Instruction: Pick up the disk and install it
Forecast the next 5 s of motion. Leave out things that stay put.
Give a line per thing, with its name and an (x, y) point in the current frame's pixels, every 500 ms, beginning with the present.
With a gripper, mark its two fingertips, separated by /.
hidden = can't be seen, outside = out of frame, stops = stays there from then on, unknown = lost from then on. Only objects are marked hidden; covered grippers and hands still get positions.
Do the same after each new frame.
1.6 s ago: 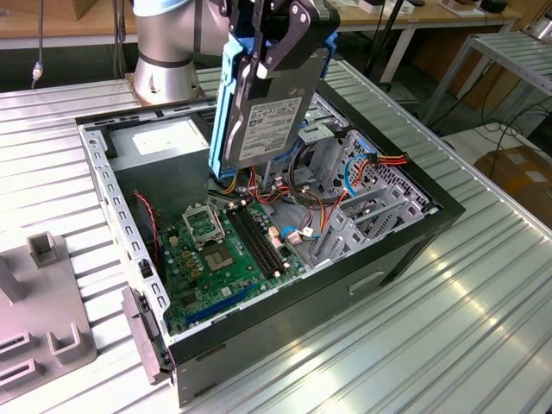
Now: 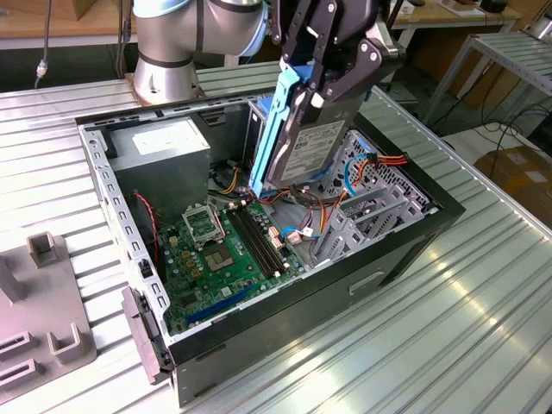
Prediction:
hard disk in blue caddy: (310, 130) (327, 137) (344, 145) (355, 148) (360, 148) (366, 148) (372, 148) (377, 147) (382, 146) (387, 146) (392, 145)
gripper: (294, 102)/(310, 120) (305, 109)/(321, 127) (324, 122)/(341, 141) (345, 123)/(362, 142) (357, 123)/(374, 142) (360, 123)/(377, 141) (360, 123)/(378, 141) (366, 122)/(383, 140) (373, 120)/(391, 137) (379, 118)/(396, 136) (380, 120)/(398, 137)

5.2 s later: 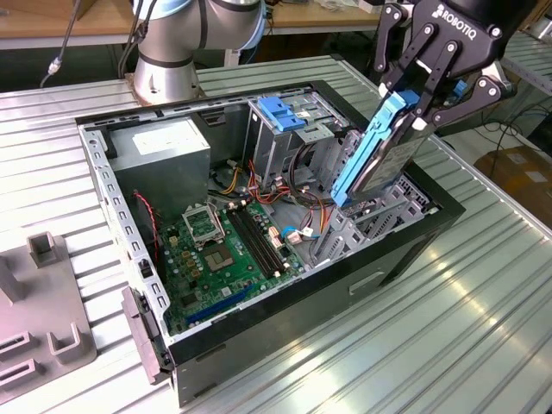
hard disk in blue caddy: (394, 145) (400, 146) (404, 147) (404, 148) (404, 149) (405, 150) (406, 150) (407, 150) stops
gripper: (383, 120)/(400, 137) (391, 121)/(408, 138) (393, 125)/(410, 142) (393, 126)/(410, 143) (393, 126)/(410, 143) (394, 126)/(411, 143) (398, 126)/(414, 142) (398, 126)/(414, 142) (398, 126)/(415, 142) (397, 128)/(414, 144) (398, 132)/(415, 148)

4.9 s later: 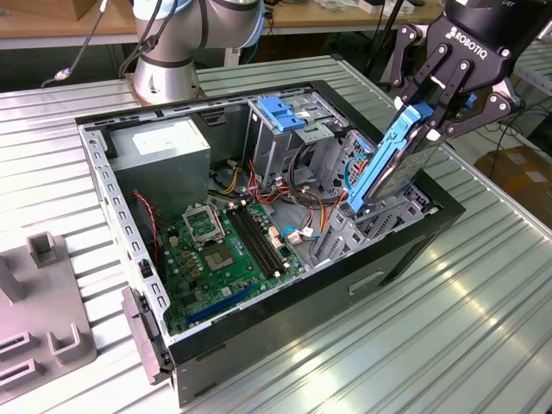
hard disk in blue caddy: (410, 154) (410, 155) (409, 156) (408, 156) (406, 156) (404, 157) (402, 159) stops
gripper: (398, 131)/(415, 147) (398, 133)/(414, 149) (397, 133)/(413, 149) (395, 133)/(411, 149) (394, 134)/(410, 149) (392, 135)/(408, 151) (390, 138)/(406, 153) stops

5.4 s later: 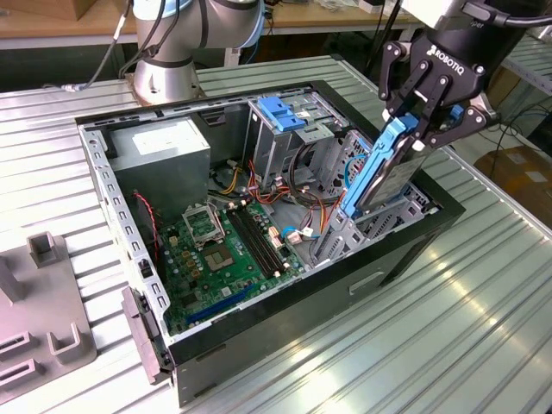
hard disk in blue caddy: (397, 163) (394, 167) (391, 171) (388, 176) (388, 176) (388, 177) (385, 180) (382, 186) (380, 190) (377, 194) (375, 197)
gripper: (387, 141)/(402, 156) (384, 145)/(399, 161) (382, 149)/(397, 165) (379, 155)/(394, 170) (379, 155)/(394, 170) (379, 155)/(394, 171) (377, 159)/(391, 174) (374, 165)/(388, 180) (371, 169)/(385, 184) (369, 173)/(383, 187) (367, 177)/(381, 191)

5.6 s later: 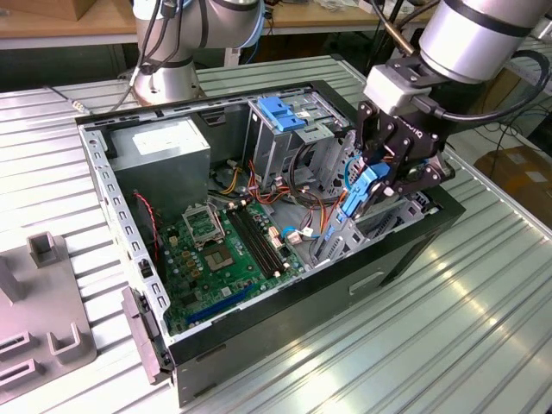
hard disk in blue caddy: (372, 202) (369, 206) (367, 208) (366, 209) (361, 217) (355, 226) stops
gripper: (364, 183)/(377, 198) (361, 189)/(373, 203) (359, 191)/(372, 206) (359, 192)/(372, 206) (359, 191)/(372, 207) (359, 191)/(373, 207) (365, 199)/(366, 199) stops

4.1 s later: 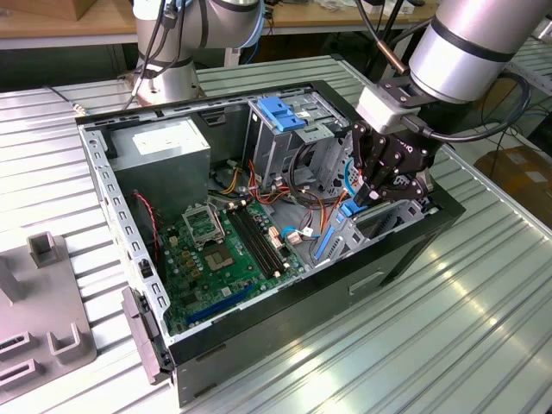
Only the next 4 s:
gripper: (365, 199)/(365, 199) (365, 199)/(365, 199) (368, 199)/(368, 199) (374, 196)/(374, 196) (375, 195)/(375, 195) (376, 195)/(376, 195) (376, 195)/(376, 195) (380, 193)/(380, 193) (387, 187)/(387, 187)

